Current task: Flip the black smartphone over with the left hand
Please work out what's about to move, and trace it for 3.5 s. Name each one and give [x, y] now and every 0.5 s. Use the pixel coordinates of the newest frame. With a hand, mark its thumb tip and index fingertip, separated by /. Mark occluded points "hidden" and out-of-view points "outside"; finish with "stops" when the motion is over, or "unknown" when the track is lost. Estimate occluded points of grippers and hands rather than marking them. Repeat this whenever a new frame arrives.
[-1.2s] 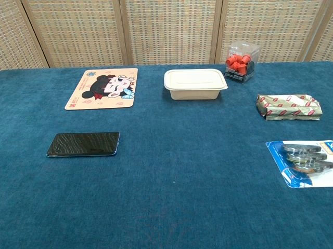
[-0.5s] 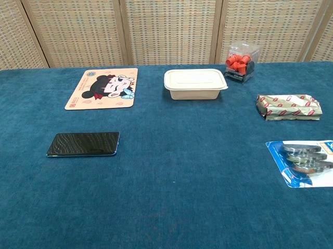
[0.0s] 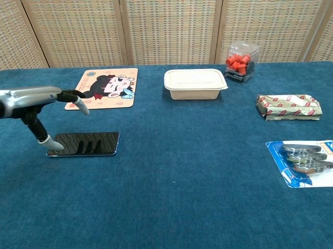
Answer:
black smartphone with blue back: [85, 144] [85, 144] [85, 144] [97, 140] [125, 133] [126, 130] [97, 135] [84, 155]
five-fingered robot hand: [62, 148]/[87, 113] [100, 158]/[119, 130] [105, 158]/[118, 132] [114, 150]/[128, 123] [134, 133]/[148, 102] [126, 126]/[138, 92] [78, 132]/[89, 84] [41, 125]/[48, 60]

